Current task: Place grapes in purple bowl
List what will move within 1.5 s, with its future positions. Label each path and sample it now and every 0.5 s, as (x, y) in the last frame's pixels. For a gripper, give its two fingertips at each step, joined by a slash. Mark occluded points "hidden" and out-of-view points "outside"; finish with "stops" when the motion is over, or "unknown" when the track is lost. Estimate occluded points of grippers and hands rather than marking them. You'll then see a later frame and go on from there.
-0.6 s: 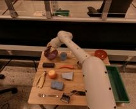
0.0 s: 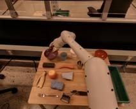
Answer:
dark purple grapes: (50, 51) (50, 50) (46, 50) (48, 53)
robot's right gripper: (50, 49)/(49, 47) (51, 50)/(49, 46) (49, 53)/(44, 43) (48, 53)/(42, 42)

